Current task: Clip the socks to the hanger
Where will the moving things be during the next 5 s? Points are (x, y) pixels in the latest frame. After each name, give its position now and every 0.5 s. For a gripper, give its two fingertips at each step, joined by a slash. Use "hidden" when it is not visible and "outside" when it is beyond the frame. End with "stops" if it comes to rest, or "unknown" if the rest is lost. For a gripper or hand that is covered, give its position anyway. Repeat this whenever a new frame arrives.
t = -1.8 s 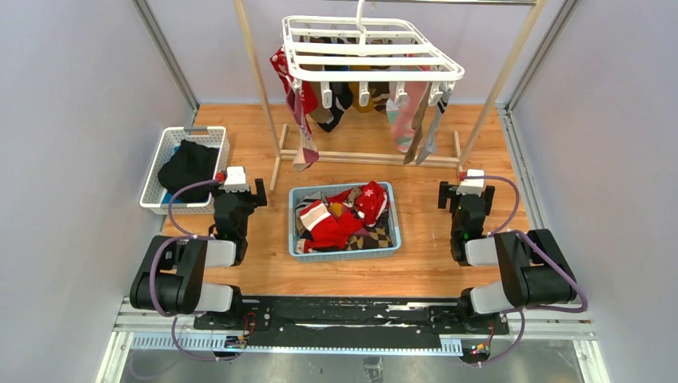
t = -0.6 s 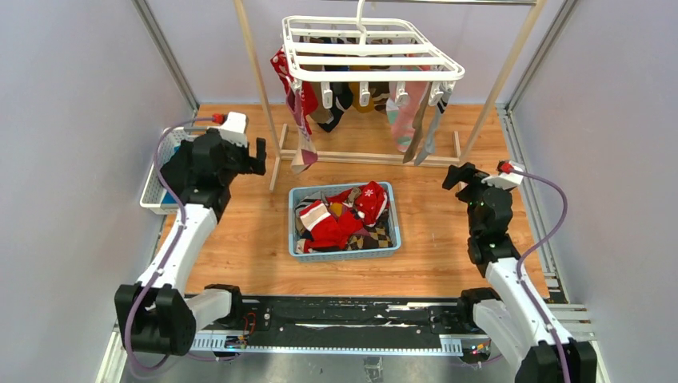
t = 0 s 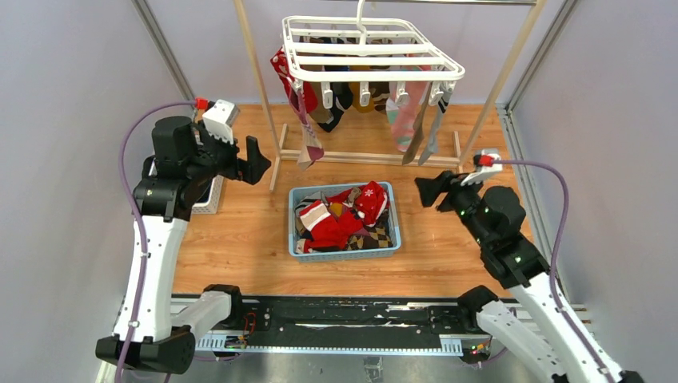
robot's left gripper: (240, 149)/(271, 161) (239, 161)/(270, 173) (242, 163)/(272, 176) (246, 162)/(275, 176) (250, 161)/(277, 177) (251, 153)/(277, 170) (266, 113)/(283, 123) (296, 94)/(310, 105) (306, 94)/(321, 100) stops
robot's right gripper: (418, 177)/(439, 175) (333, 184)/(356, 166) (309, 128)/(332, 113) (322, 104)/(340, 94) (320, 101)/(337, 92) (323, 105)/(327, 103) (318, 108)/(322, 106) (312, 111)/(316, 109) (309, 115)/(313, 112) (306, 116)/(310, 113) (302, 117)/(306, 115)

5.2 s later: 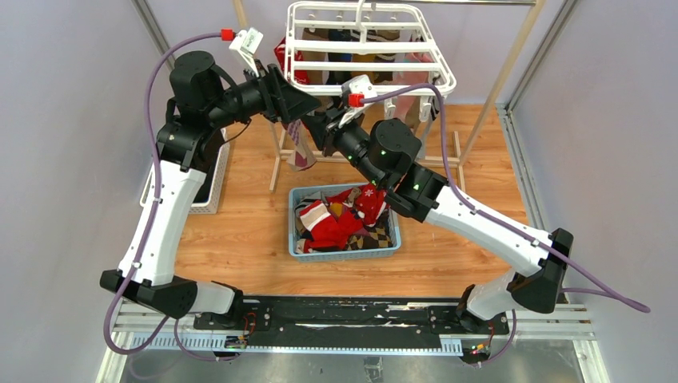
white clip hanger: (366, 53) (353, 54) stops
red sock with white cuff: (325, 223) (325, 223) (325, 223) (325, 223) (325, 223) (324, 223) (325, 222) (331, 216) (341, 202) (335, 182) (326, 169)
robot's right gripper: (301, 117)/(306, 114) (295, 123)/(307, 116) (328, 162)/(342, 151) (317, 220)/(330, 208) (318, 220)/(331, 211) (314, 213)/(323, 208) (318, 208)/(318, 208) (330, 197)/(330, 197) (343, 187)/(344, 187) (328, 152)/(328, 152) (326, 145)/(326, 144)

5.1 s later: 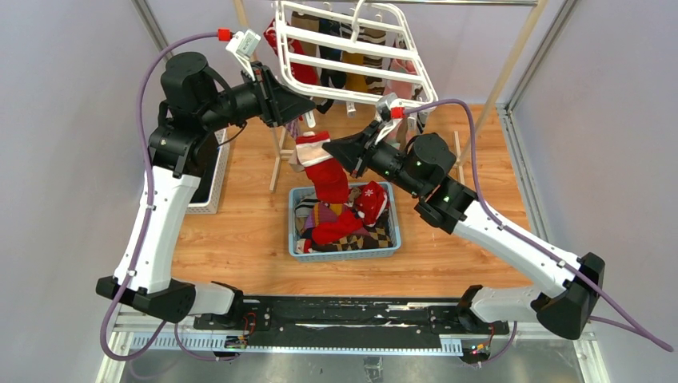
white clip hanger: (353, 56) (355, 57) (355, 57) (355, 57) (355, 57) (355, 57) (358, 56) (360, 55) (362, 54) stops
red sock with white cuff: (324, 168) (322, 161) (321, 157) (321, 156) (322, 154) (322, 152) (323, 148) (325, 143) (317, 138) (330, 141) (319, 139)
robot's left gripper: (311, 101)/(315, 103) (315, 102)/(318, 104) (315, 101)/(319, 104) (315, 101)/(319, 104) (315, 101)/(319, 104) (316, 102)/(319, 105) (312, 102)/(325, 113) (310, 109)/(321, 118) (306, 110)/(316, 118) (303, 114)/(313, 122) (301, 116)/(311, 125)
robot's right gripper: (324, 143)/(324, 143) (322, 132)/(322, 132) (321, 131)/(321, 131) (319, 134)/(320, 134) (324, 129)/(324, 129) (326, 123)/(327, 123) (326, 121)/(326, 121) (326, 134)/(336, 124) (343, 131)/(358, 121) (347, 111)/(357, 107) (360, 104)/(361, 103)

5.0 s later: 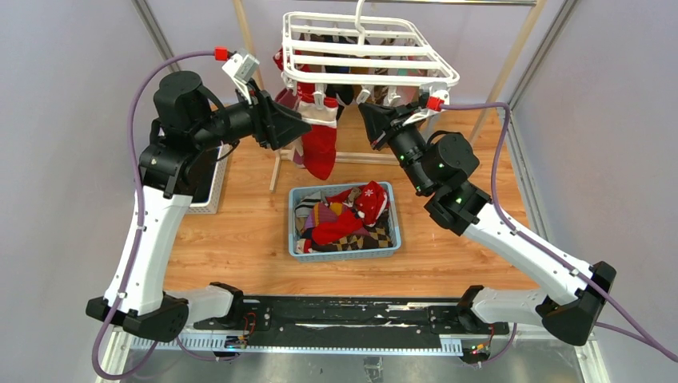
red sock with white cuff: (319, 139) (336, 140) (330, 138) (337, 138) (336, 142) (341, 139) (340, 145) (320, 144) (312, 144) (306, 145) (308, 141)
robot's left gripper: (301, 116)/(311, 125) (298, 119)/(309, 129) (298, 120)/(309, 130) (297, 124)/(308, 135) (297, 126)/(307, 137) (297, 126)/(307, 137) (296, 127)/(306, 139) (293, 126)/(304, 140) (314, 107)/(325, 118) (323, 101)/(335, 110) (330, 101)/(342, 110)
robot's right gripper: (359, 104)/(361, 103) (351, 107)/(365, 103) (353, 105)/(364, 102) (352, 105)/(365, 102) (357, 104)/(368, 101) (362, 100)/(369, 99) (358, 107)/(363, 106) (338, 116)/(343, 114) (325, 117)/(329, 115) stops

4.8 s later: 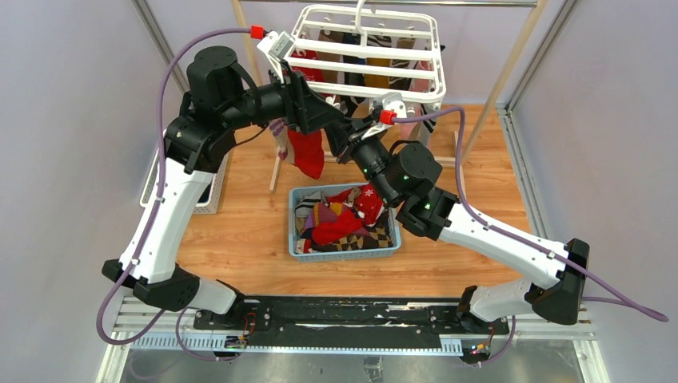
red sock with animal face: (341, 222) (341, 222) (341, 222) (341, 222) (340, 223) (337, 222) (334, 219) (330, 215) (329, 209) (324, 218) (318, 227)
robot's left gripper: (330, 102)/(343, 111) (332, 101)/(339, 105) (328, 95)/(334, 98) (328, 98)/(333, 100) (327, 99)/(332, 101) (326, 100)/(331, 102) stops
robot's right gripper: (320, 119)/(325, 117) (320, 119)/(325, 117) (342, 148)/(358, 139) (328, 201)/(346, 191) (306, 226)/(320, 212) (331, 235)/(344, 221) (350, 226)/(352, 224) (345, 210)/(345, 210) (344, 206)/(345, 206) (325, 224)/(325, 224) (322, 229)/(338, 220)

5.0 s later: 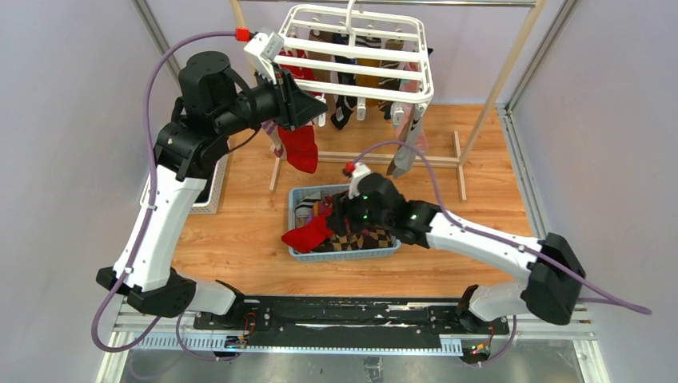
red sock with animal face: (318, 227) (320, 225) (321, 224) (323, 222) (322, 222) (330, 212) (331, 200) (333, 176) (330, 168) (330, 163) (332, 161)
robot's right gripper: (326, 225)/(342, 217) (349, 213)/(362, 215) (347, 209)/(356, 213) (351, 210)/(359, 215) (352, 205)/(353, 205) (352, 181)/(352, 181) (347, 166)/(347, 166) (340, 146)/(340, 146) (335, 135)/(335, 135) (337, 128)/(338, 128) (341, 124)/(341, 124)

